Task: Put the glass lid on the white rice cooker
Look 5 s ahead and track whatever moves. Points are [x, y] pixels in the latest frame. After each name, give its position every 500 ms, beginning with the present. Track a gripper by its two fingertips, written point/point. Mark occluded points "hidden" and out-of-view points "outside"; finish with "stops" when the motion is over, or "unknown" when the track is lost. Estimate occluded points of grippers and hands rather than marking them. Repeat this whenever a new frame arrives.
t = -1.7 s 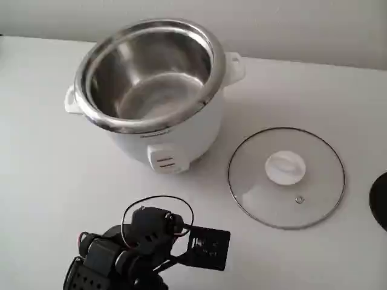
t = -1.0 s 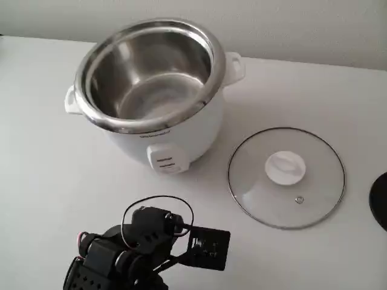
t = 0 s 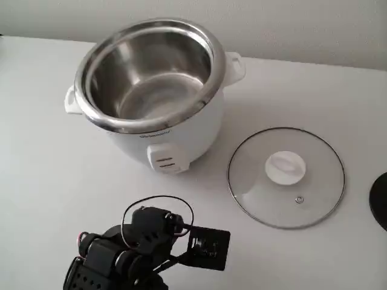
glass lid with white handle: [287, 178] [287, 178] [287, 178] [287, 178] [287, 178] [287, 178] [287, 178] [282, 186] [289, 167] [271, 131] [206, 97]
gripper: [181, 230]/[181, 230] [181, 230]/[181, 230] [181, 230]/[181, 230] [200, 215]/[200, 214] [254, 173]/[259, 152] [286, 162]/[294, 142] [294, 156]/[295, 154] [286, 160]/[287, 159] [305, 156]/[306, 155] [269, 80]/[270, 79] [188, 32]/[188, 32]

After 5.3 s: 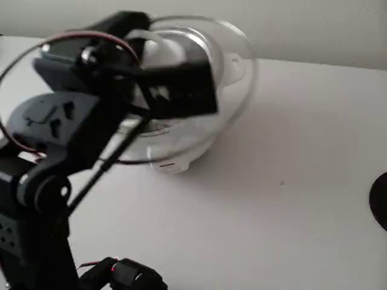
glass lid with white handle: [164, 89] [139, 73] [138, 66] [145, 68] [146, 70] [147, 70] [150, 70] [149, 71] stops
gripper: [144, 13]/[144, 13] [106, 7]/[106, 7] [126, 6]/[126, 6] [140, 13]/[140, 13] [141, 25]/[141, 25] [144, 29]/[144, 29] [149, 33]/[149, 33] [130, 37]/[132, 16] [129, 47]/[116, 22] [175, 118]/[175, 118] [182, 206]/[182, 206]

